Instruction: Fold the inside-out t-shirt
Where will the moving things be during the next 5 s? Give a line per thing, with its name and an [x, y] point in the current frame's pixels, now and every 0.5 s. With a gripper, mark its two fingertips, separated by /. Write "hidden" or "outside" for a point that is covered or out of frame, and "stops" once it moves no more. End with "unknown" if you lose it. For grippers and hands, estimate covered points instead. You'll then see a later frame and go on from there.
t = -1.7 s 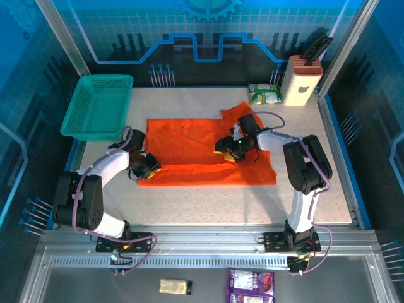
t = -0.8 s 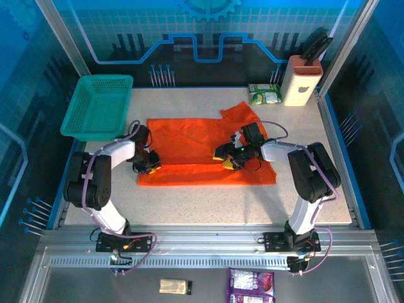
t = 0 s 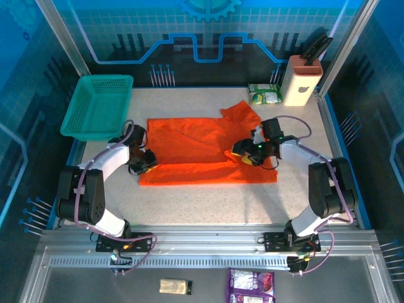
orange t-shirt: [211, 150] [210, 156] [209, 163] [209, 165] [209, 165] [209, 165] [209, 165] [209, 165] [209, 165] [209, 163] [209, 156]
robot's left gripper: [152, 168]/[154, 166] [151, 180]/[152, 180] [149, 194]/[151, 192] [147, 180]/[150, 177] [147, 144]/[153, 142] [144, 134]/[150, 133] [144, 136]/[149, 136] [146, 136]/[147, 136] [146, 136]/[147, 136] [147, 135]/[147, 135] [147, 119]/[147, 119]
robot's right gripper: [233, 153]/[242, 160] [254, 169]/[264, 178] [259, 185]/[270, 195] [257, 169]/[267, 178] [255, 137]/[264, 140] [254, 121]/[263, 123] [253, 121]/[262, 123] [244, 116]/[252, 117] [242, 117]/[247, 116] [245, 115]/[245, 115] [255, 98]/[255, 98]

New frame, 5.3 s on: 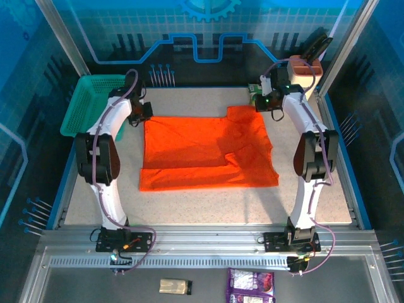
orange t-shirt: [209, 151] [209, 158] [209, 163] stops
robot's left gripper: [145, 119]/[146, 119] [142, 135]/[142, 135] [143, 149]/[143, 149] [140, 158]/[145, 156] [144, 160]/[150, 157] [143, 168]/[149, 165] [146, 168]/[147, 168] [144, 160]/[144, 160] [141, 161]/[147, 159] [179, 152]/[185, 150] [194, 158]/[200, 157]
robot's right gripper: [257, 106]/[258, 106] [266, 128]/[266, 128] [268, 150]/[268, 150] [268, 158]/[274, 160] [241, 155]/[249, 154] [226, 169]/[234, 165] [233, 168]/[234, 167] [236, 166]/[237, 166] [230, 170]/[237, 167] [261, 171]/[268, 174] [260, 172]/[266, 176]

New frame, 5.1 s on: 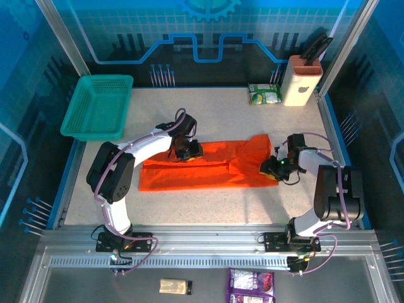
robot's left gripper: [195, 158]/[200, 156] [194, 158]/[200, 157] [195, 157]/[201, 155] [194, 155]/[200, 153] [164, 148]/[169, 147] [156, 152]/[159, 151] [155, 151]/[159, 149] [155, 144]/[160, 142] [155, 165]/[156, 164] stops
robot's right gripper: [260, 172]/[266, 175] [261, 172]/[264, 173] [264, 169]/[264, 169] [264, 177]/[268, 180] [266, 149]/[274, 153] [266, 141]/[268, 142] [270, 139]/[273, 141] [253, 138]/[258, 141] [230, 163]/[235, 164] [229, 171]/[230, 171] [229, 172]/[229, 172]

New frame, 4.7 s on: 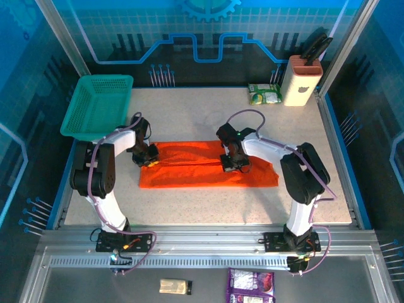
orange t-shirt: [209, 164] [209, 165] [209, 165] [207, 159] [205, 157] [208, 159] [210, 161] [210, 161] [211, 161] [216, 161] [225, 161]
robot's left gripper: [155, 164]/[156, 163] [153, 161]/[156, 160] [158, 149]/[160, 148] [161, 168]/[162, 167] [165, 182]/[167, 181] [160, 167]/[162, 166] [158, 160]/[160, 159] [158, 161]/[160, 160] [158, 161]/[160, 160] [158, 161]/[160, 159] [153, 153]/[154, 153]
robot's right gripper: [230, 170]/[231, 170] [225, 173]/[231, 173] [233, 162]/[241, 163] [237, 149]/[243, 153] [229, 129]/[235, 132] [242, 152]/[249, 156] [255, 151]/[261, 155] [265, 147]/[273, 149] [262, 159]/[272, 160] [267, 160]/[267, 160] [281, 158]/[282, 158]

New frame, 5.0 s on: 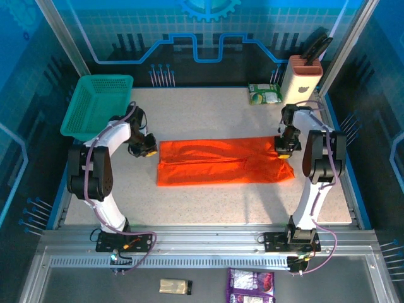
orange t-shirt: [225, 161] [237, 160] [226, 160] [208, 162] [205, 162] stops
robot's left gripper: [153, 154]/[155, 153] [169, 163]/[170, 162] [171, 163]/[172, 163] [172, 163]/[172, 163] [172, 163]/[172, 163] [172, 163]/[172, 163] [167, 160]/[169, 158] [188, 154]/[194, 152] [173, 178]/[179, 178] [168, 170]/[176, 169] [176, 177]/[180, 177]
robot's right gripper: [282, 158]/[282, 158] [293, 150]/[293, 150] [245, 148]/[245, 148] [195, 154]/[196, 154] [184, 157]/[184, 157] [176, 156]/[181, 156] [180, 140]/[189, 139] [206, 158]/[215, 157] [214, 154]/[223, 153] [218, 152]/[228, 152] [218, 154]/[228, 154]

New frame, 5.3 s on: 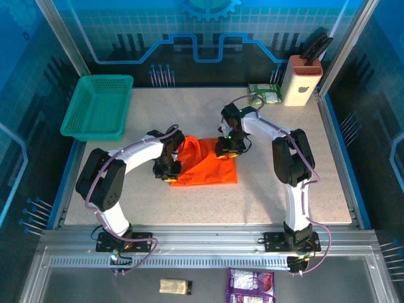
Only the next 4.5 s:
orange t-shirt: [203, 162] [203, 162] [202, 163] [201, 162] [202, 162] [207, 159] [208, 159] [208, 162] [209, 169] [207, 170]
robot's left gripper: [171, 181]/[173, 181] [165, 174]/[172, 174] [170, 144]/[177, 142] [168, 144]/[169, 144] [167, 145]/[169, 145] [167, 145]/[171, 144] [189, 147]/[193, 146] [185, 176]/[188, 176] [178, 159]/[181, 158] [180, 142]/[186, 141]
robot's right gripper: [219, 158]/[229, 157] [223, 161]/[232, 160] [222, 155]/[232, 154] [221, 150]/[230, 150] [202, 143]/[209, 144] [212, 140]/[219, 142] [214, 134]/[221, 136] [224, 145]/[232, 146] [231, 182]/[239, 184] [220, 158]/[227, 159]

